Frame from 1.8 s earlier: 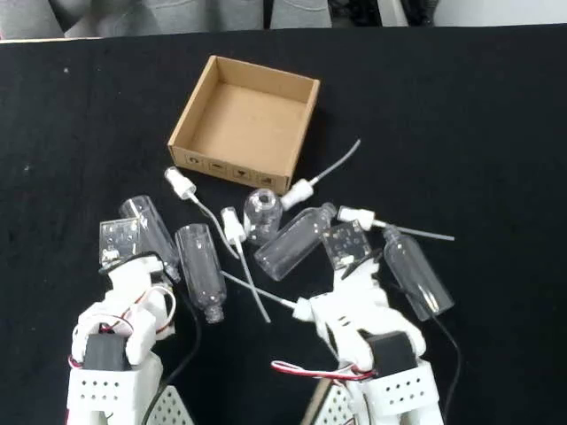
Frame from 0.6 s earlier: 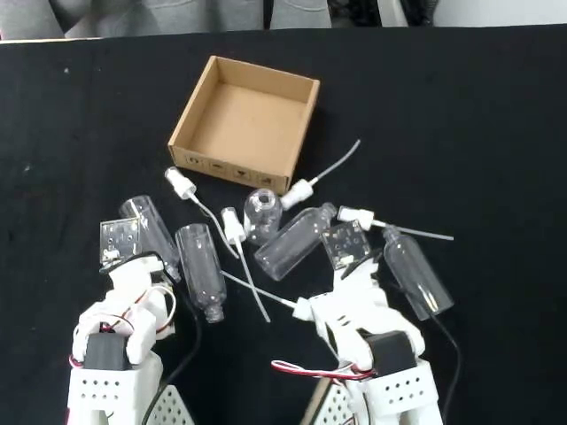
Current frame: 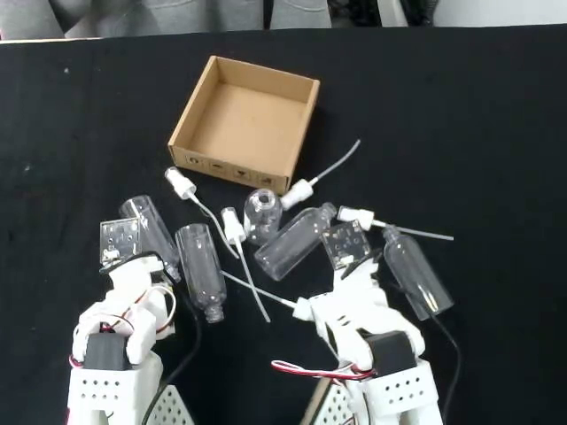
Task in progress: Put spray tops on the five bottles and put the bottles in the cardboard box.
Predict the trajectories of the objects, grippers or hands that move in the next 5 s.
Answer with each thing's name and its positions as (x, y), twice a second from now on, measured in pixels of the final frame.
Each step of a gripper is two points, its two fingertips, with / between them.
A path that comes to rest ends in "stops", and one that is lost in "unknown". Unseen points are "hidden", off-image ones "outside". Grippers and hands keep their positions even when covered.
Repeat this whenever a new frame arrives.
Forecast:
right gripper: (330, 273)/(338, 269) (330, 273)/(338, 269) (332, 271)/(341, 268) (346, 258)/(362, 255) (373, 224)/(395, 221) (387, 203)/(405, 200) (362, 205)/(385, 200) (336, 207)/(366, 200) (316, 211)/(350, 209) (306, 218)/(338, 232) (306, 221)/(337, 241)

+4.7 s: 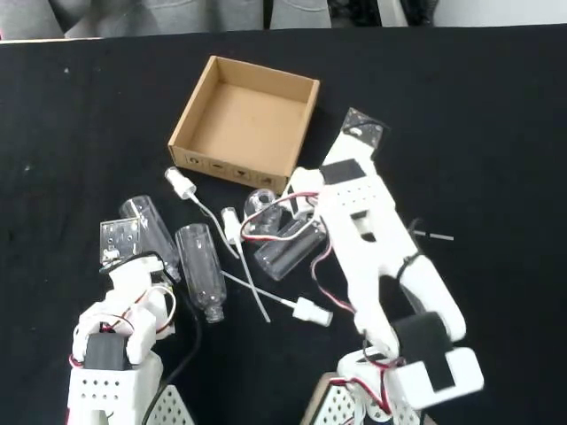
clear plastic bottle: (294, 242) (304, 242) (313, 242) (323, 243) (337, 248) (334, 254) (336, 259) (336, 267) (338, 269) (339, 278) (341, 283)
right gripper: (301, 221)/(333, 241) (309, 220)/(340, 241) (316, 219)/(346, 241) (323, 220)/(353, 240) (324, 232)/(358, 234) (316, 241)/(352, 233) (317, 251)/(353, 241) (317, 257)/(353, 248) (319, 261)/(354, 251) (320, 270)/(355, 259) (321, 275)/(356, 264)

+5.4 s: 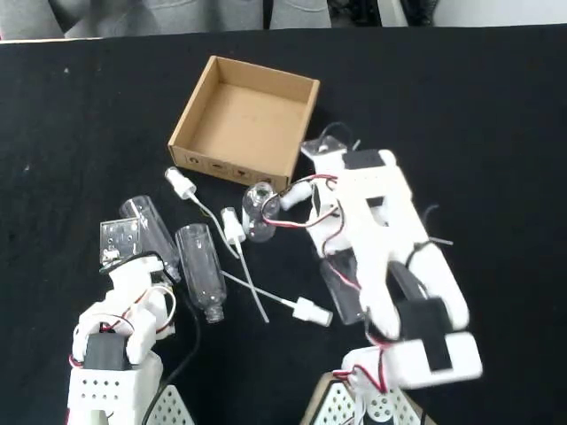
clear plastic bottle: (342, 280) (346, 256) (349, 239) (350, 234) (345, 237) (351, 233) stops
white spray top with tube: (194, 199) (194, 199) (194, 199) (194, 199) (194, 199) (194, 199) (194, 199) (194, 199) (194, 199) (189, 201) (183, 205)
left gripper: (157, 276)/(148, 274) (157, 276)/(148, 274) (157, 276)/(148, 274) (152, 268)/(143, 266) (143, 237)/(132, 236) (165, 226)/(134, 223) (180, 206)/(144, 211) (187, 187)/(152, 198) (186, 182)/(157, 196) (183, 182)/(163, 198) (178, 187)/(162, 202)
right gripper: (322, 272)/(358, 261) (326, 247)/(363, 237) (328, 229)/(366, 219) (326, 218)/(365, 209) (321, 219)/(361, 211) (328, 215)/(368, 210) stops

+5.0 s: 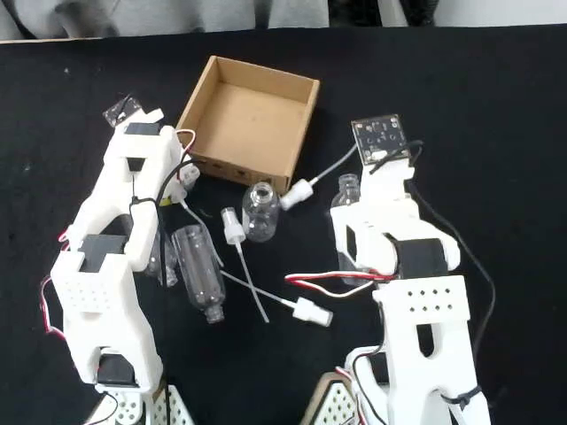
clear plastic bottle: (353, 232) (353, 232) (353, 237) (354, 243) (347, 245) (327, 241) (307, 243) (294, 247) (281, 251) (275, 256) (270, 255)
clear plastic bottle: (150, 239) (136, 246) stops
white spray top with tube: (183, 205) (177, 210) (169, 200) (161, 191) (154, 185) (147, 178) (144, 173) (143, 170) (142, 166) (139, 162) (149, 165)
left gripper: (178, 187)/(162, 202) (171, 194)/(155, 208) (162, 180)/(147, 193) (154, 164)/(140, 178) (148, 151)/(134, 168) (140, 146)/(128, 165) (136, 143)/(125, 162) (134, 140)/(124, 161) (133, 138)/(123, 159) (128, 135)/(120, 156) (140, 138)/(132, 159)
right gripper: (330, 214)/(370, 210) (330, 214)/(370, 210) (330, 218)/(370, 213) (331, 222)/(371, 218) (324, 229)/(363, 221) (303, 236)/(340, 221) (285, 240)/(321, 220) (272, 243)/(307, 219) (260, 247)/(293, 218) (254, 254)/(287, 225) (250, 255)/(282, 225)

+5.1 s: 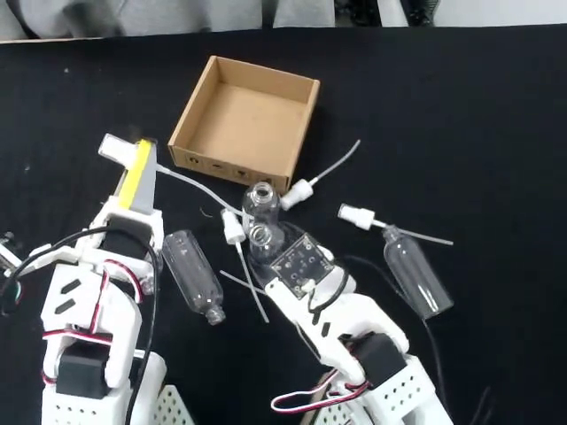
white spray top with tube: (154, 167) (157, 174) (160, 179) (183, 186) (206, 194) (215, 199) (234, 208) (248, 225) (251, 228) stops
left gripper: (147, 140)/(138, 161) (154, 148)/(143, 168) (157, 152)/(145, 173) (185, 163)/(170, 179) (212, 173)/(195, 186) (224, 180)/(204, 191) (244, 193)/(223, 200) (261, 203)/(230, 208) (262, 198)/(226, 207) (264, 187)/(226, 196) (264, 186)/(226, 195)

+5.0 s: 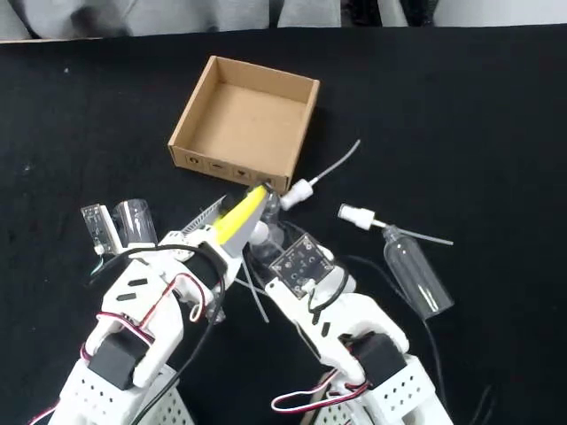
clear plastic bottle: (269, 254) (270, 254) (270, 254) (270, 252) (270, 252) (270, 251) (271, 249) (272, 244) (273, 240) stops
white spray top with tube: (252, 228) (253, 236) (253, 236) (251, 232) (252, 233) (253, 228) (255, 225) (256, 220) (258, 216) (273, 227) (273, 231)
left gripper: (264, 186)/(226, 195) (275, 197)/(235, 203) (276, 196)/(236, 201) (240, 176)/(204, 189) (268, 197)/(229, 203) (254, 184)/(216, 193) (237, 174)/(199, 186) (209, 169)/(172, 186) (227, 182)/(188, 194) (257, 199)/(217, 204) (243, 188)/(203, 196)
right gripper: (249, 253)/(281, 224) (250, 258)/(281, 226) (250, 258)/(281, 226) (250, 256)/(281, 226) (250, 256)/(281, 226) (249, 252)/(281, 223) (248, 248)/(282, 219) (246, 243)/(282, 214) stops

